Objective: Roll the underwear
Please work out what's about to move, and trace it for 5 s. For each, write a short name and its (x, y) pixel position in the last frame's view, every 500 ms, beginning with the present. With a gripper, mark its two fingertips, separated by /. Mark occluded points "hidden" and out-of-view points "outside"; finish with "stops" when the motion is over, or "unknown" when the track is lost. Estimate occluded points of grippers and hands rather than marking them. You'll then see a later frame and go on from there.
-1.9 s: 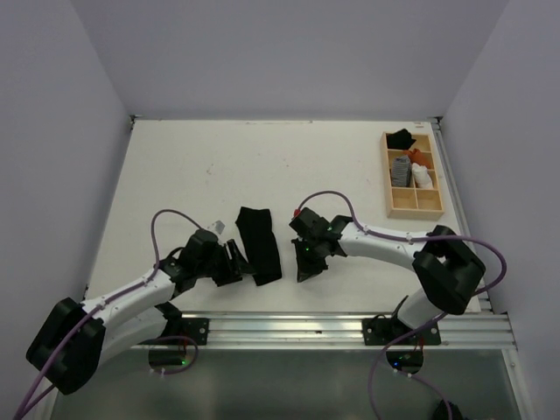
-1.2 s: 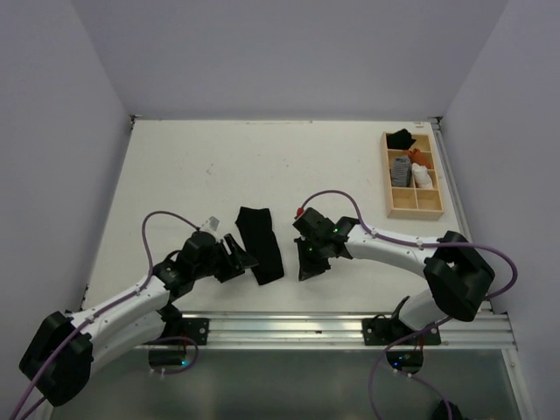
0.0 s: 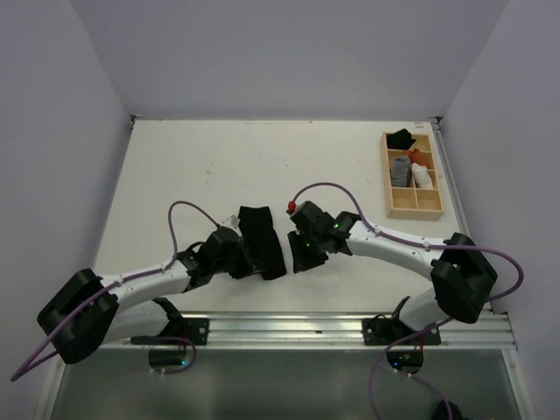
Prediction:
black underwear: (263, 242) (256, 247) (257, 248) (258, 248) (258, 248) (258, 249) (262, 255) (267, 262) (270, 266) (274, 264) (281, 261)
robot's left gripper: (262, 268)/(264, 267) (254, 271)/(256, 270) (258, 266)/(260, 265) (257, 268)/(259, 267) (258, 268)/(259, 266) (254, 270)/(257, 267) (238, 254)/(246, 249) (243, 237)/(246, 236) (199, 192)/(202, 190) (217, 231)/(220, 229) (236, 246)/(240, 246)
robot's right gripper: (294, 271)/(301, 269) (279, 275)/(290, 259) (272, 285)/(276, 264) (271, 285)/(273, 263) (266, 278)/(268, 258) (265, 272)/(265, 271) (267, 281)/(268, 279) (267, 293)/(267, 292) (266, 299)/(266, 297) (260, 288)/(261, 286) (263, 277)/(264, 276)

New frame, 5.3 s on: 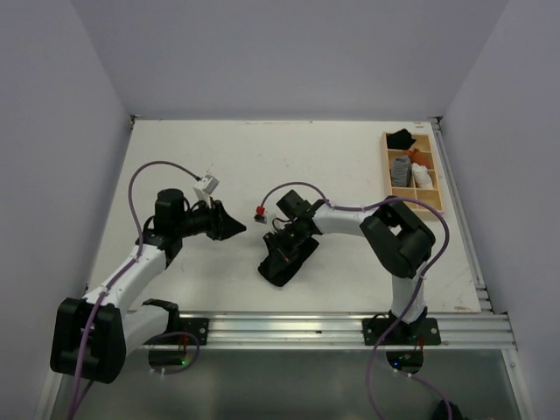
black underwear: (288, 258) (295, 258) (299, 257) (301, 257) (305, 258) stops
robot's left gripper: (240, 225)/(245, 227) (257, 233)/(260, 241) (275, 251)/(276, 260) (281, 254)/(281, 255) (286, 256)/(286, 256) (289, 257)/(289, 257) (294, 256)/(294, 259) stops
robot's right gripper: (271, 275)/(271, 274) (279, 270)/(279, 269) (280, 269)/(280, 269) (281, 267)/(282, 267) (285, 266)/(289, 265) (296, 273)/(297, 273) (301, 275)/(302, 274) (307, 272)/(312, 271) (311, 261)/(321, 257) (294, 272)/(306, 258) (292, 278)/(302, 263)

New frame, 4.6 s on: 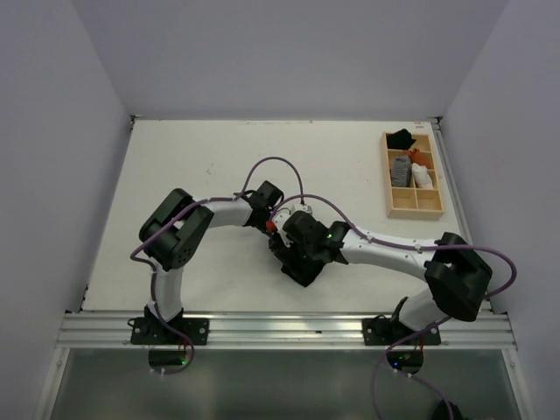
robot's left gripper: (296, 259)/(297, 261) (296, 259)/(296, 260) (296, 259)/(296, 260) (292, 255)/(294, 258) (274, 241)/(280, 246) (251, 212)/(259, 218) (265, 191)/(273, 203) (282, 241)/(279, 256) (288, 259)/(283, 274) (288, 269)/(287, 271) (295, 271)/(293, 274)
robot's right gripper: (294, 272)/(305, 258) (292, 279)/(301, 264) (295, 279)/(302, 266) (293, 275)/(294, 274) (290, 273)/(291, 272) (289, 273)/(290, 272) (285, 276)/(286, 276) (286, 277)/(287, 277) (286, 276)/(287, 276) (288, 277)/(289, 277) (294, 272)/(299, 272)

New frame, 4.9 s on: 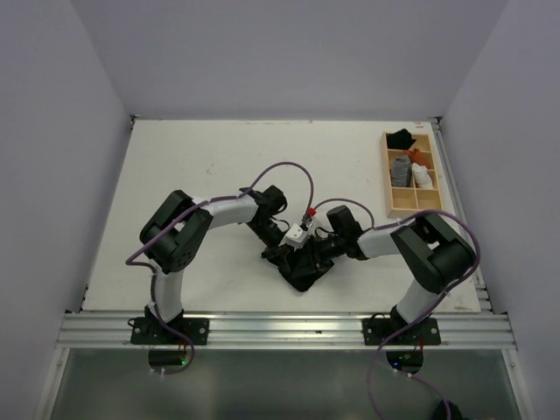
black underwear: (304, 269) (311, 273) (313, 275) (311, 277) (307, 276) (307, 276) (304, 276) (296, 274) (290, 273) (281, 274) (275, 277)
robot's left gripper: (294, 270)/(292, 272) (299, 276)/(297, 279) (302, 277)/(300, 279) (303, 276)/(302, 278) (304, 276)/(303, 278) (304, 276)/(303, 278) (300, 270)/(299, 276) (284, 250)/(285, 256) (259, 223)/(263, 229) (250, 124)/(261, 133) (262, 195)/(263, 206)
robot's right gripper: (292, 276)/(295, 276) (309, 264)/(320, 263) (333, 245)/(349, 245) (295, 281)/(312, 268) (299, 284)/(312, 271) (300, 287)/(307, 280) (297, 285)/(300, 283) (285, 282)/(288, 280) (280, 280)/(283, 279) (270, 284)/(272, 282) (268, 287)/(269, 286)

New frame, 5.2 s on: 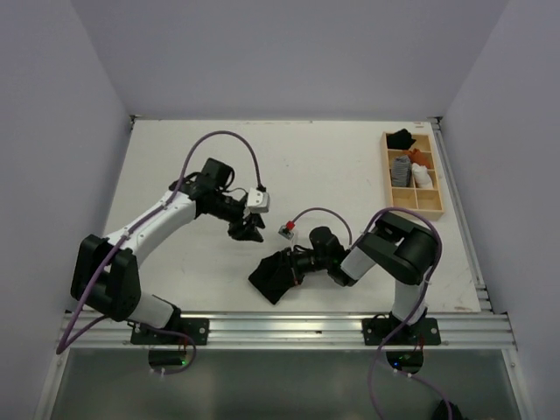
black underwear: (274, 277) (274, 280) (274, 281) (274, 281) (274, 281) (275, 281) (278, 284) (283, 285) (286, 284) stops
robot's left gripper: (265, 228)/(264, 240) (266, 268)/(260, 283) (267, 274)/(262, 291) (266, 273)/(262, 291) (263, 278)/(259, 296) (264, 283)/(261, 294) (269, 287)/(265, 295) (273, 286)/(269, 293) (278, 286)/(275, 291) (284, 284)/(282, 288) (285, 284)/(283, 287)
robot's right gripper: (268, 289)/(269, 288) (267, 291)/(268, 290) (268, 292)/(269, 291) (268, 292)/(269, 291) (268, 292)/(269, 292) (268, 292)/(269, 291) (272, 294)/(274, 294) (283, 283)/(292, 282) (325, 262)/(340, 263) (308, 276)/(325, 269) (283, 301)/(294, 285)

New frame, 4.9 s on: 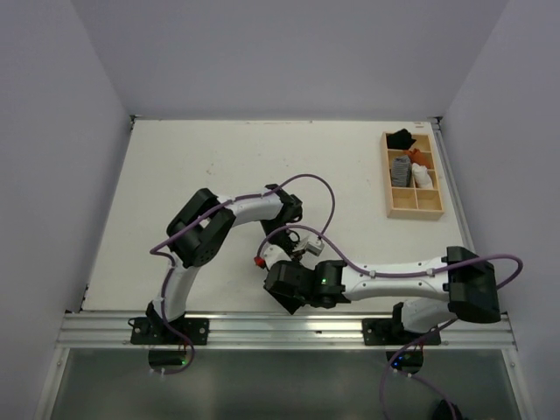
black underwear: (291, 287) (288, 285) (286, 284) (283, 283) (281, 281) (280, 281) (277, 282) (272, 282) (271, 282) (273, 279) (274, 278)
robot's left gripper: (285, 284)/(283, 287) (285, 284)/(283, 287) (284, 283)/(283, 286) (284, 282)/(282, 286) (277, 281)/(276, 285) (276, 278)/(275, 284) (272, 280)/(271, 285) (273, 267)/(272, 273) (261, 252)/(262, 259) (235, 196)/(240, 202) (244, 143)/(254, 152)
robot's right gripper: (285, 299)/(297, 283) (281, 298)/(289, 286) (282, 299)/(290, 285) (285, 293)/(288, 289) (278, 292)/(281, 289) (278, 292)/(281, 289) (275, 295)/(278, 291) (269, 294)/(272, 291) (268, 293)/(271, 291) (270, 290)/(273, 288) (274, 287)/(276, 286)

